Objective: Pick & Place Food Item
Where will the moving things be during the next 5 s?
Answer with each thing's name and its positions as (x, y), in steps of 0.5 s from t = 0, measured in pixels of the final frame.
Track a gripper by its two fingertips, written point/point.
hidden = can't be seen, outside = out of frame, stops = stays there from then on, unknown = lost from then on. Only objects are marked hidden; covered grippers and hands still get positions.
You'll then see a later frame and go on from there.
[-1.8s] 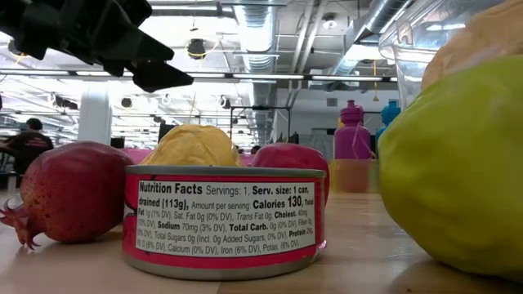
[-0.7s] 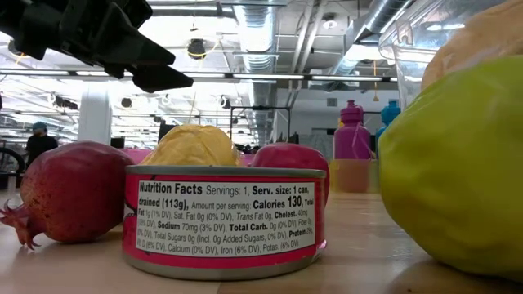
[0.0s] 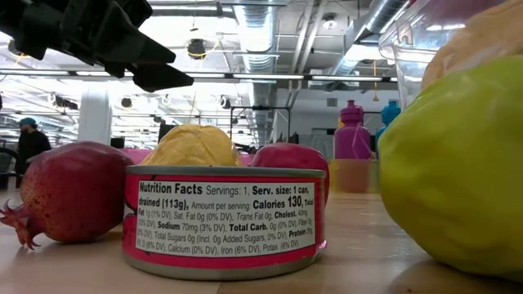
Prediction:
orange mango slice: hidden hidden hidden hidden hidden hidden hidden hidden hidden (211, 176) (221, 69)
purple vegetable: (478, 2) (467, 12) (459, 23) stops
robot's left gripper: (193, 81)/(175, 60) (193, 80)/(175, 60) (193, 80)/(175, 60) (197, 57)/(176, 28) (193, 56)/(169, 26) (184, 104)/(160, 83) (199, 143)/(168, 141) (202, 170)/(161, 177) (202, 177)/(182, 185) (206, 167)/(194, 175) (210, 79)/(203, 72)
robot's right gripper: outside/(455, 6) outside/(458, 28) outside outside outside (203, 4)/(210, 40) outside/(258, 21) (292, 0)/(282, 29) outside/(281, 28) outside/(278, 25) outside

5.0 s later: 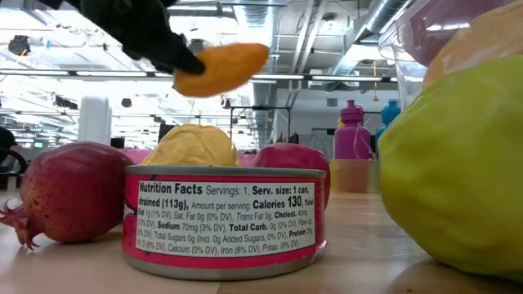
orange mango slice: (221, 69) (188, 18) (171, 7) (171, 10) (167, 7) (170, 8) (170, 11) (170, 14) (183, 20) (269, 6) hidden
robot's left gripper: (210, 79)/(203, 72) (179, 30)/(171, 13) (170, 22)/(160, 2) (168, 23)/(157, 4) (169, 24)/(158, 5) (170, 26)/(161, 8) (170, 32)/(160, 15) (170, 34)/(161, 17) (172, 35)/(149, 3) (172, 45)/(147, 12) (172, 46)/(147, 13)
robot's right gripper: outside outside outside outside outside outside outside/(175, 1) outside outside outside outside

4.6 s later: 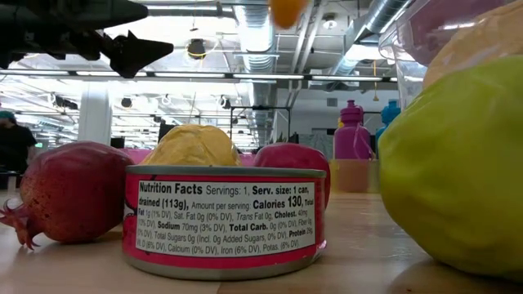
orange mango slice: (289, 2) hidden hidden hidden hidden (463, 10) (450, 32) (452, 49) (454, 65) stops
red apple: (289, 181) (289, 181) (289, 181) (289, 181) (289, 181) (289, 181) (289, 181) (289, 181) (289, 181) (297, 182) (304, 182)
purple vegetable: (459, 23) (459, 23) (459, 23) (476, 46) (498, 78) hidden hidden hidden hidden hidden hidden
tan bread roll: (485, 64) (485, 64) (485, 64) (495, 80) (507, 102) hidden hidden hidden hidden hidden hidden
robot's right gripper: outside outside outside outside outside outside outside/(383, 19) outside (276, 105)/(276, 116) (283, 151)/(278, 154) (303, 211)/(291, 198)

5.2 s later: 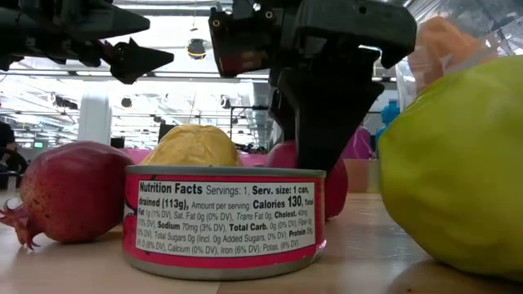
red apple: (306, 180) (278, 109) hidden hidden hidden hidden hidden hidden (507, 31) (514, 46) hidden
robot's left gripper: (173, 56)/(150, 26) (174, 56)/(150, 26) (173, 56)/(150, 26) (173, 57)/(149, 26) (172, 61)/(148, 32) (172, 62)/(148, 33) (172, 63)/(148, 34) stops
robot's right gripper: (302, 204)/(293, 195) (272, 128)/(266, 132) outside outside outside outside outside outside outside/(505, 31) outside/(518, 69) outside/(483, 40)

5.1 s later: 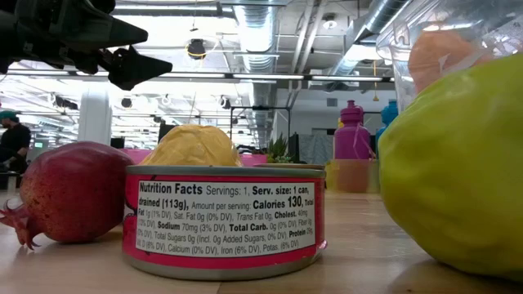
yellow croissant: (186, 170) (186, 170) (186, 170) (186, 170) (186, 170) (190, 170) (191, 170) (194, 169) (152, 85) hidden hidden
robot's left gripper: (172, 66)/(147, 38) (172, 66)/(147, 37) (172, 73)/(152, 51) (163, 70)/(148, 51) (159, 70)/(144, 51) stops
robot's right gripper: outside/(469, 31) outside (271, 2)/(270, 45) (217, 102)/(223, 117) (187, 138)/(199, 149) (187, 164)/(199, 168) (189, 165)/(197, 168) (194, 165)/(198, 166) (161, 71)/(167, 83) outside outside

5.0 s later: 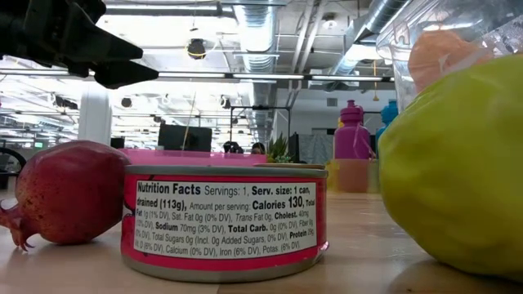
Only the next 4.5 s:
robot's left gripper: (158, 74)/(143, 55) (157, 78)/(142, 60) (157, 78)/(142, 60) (157, 78)/(142, 60) (157, 78)/(142, 60) (157, 78)/(142, 60) (157, 79)/(142, 61) (158, 75)/(143, 56) (156, 70)/(132, 45) (131, 74)/(46, 15)
robot's right gripper: outside outside outside outside outside outside outside outside/(504, 5) outside outside

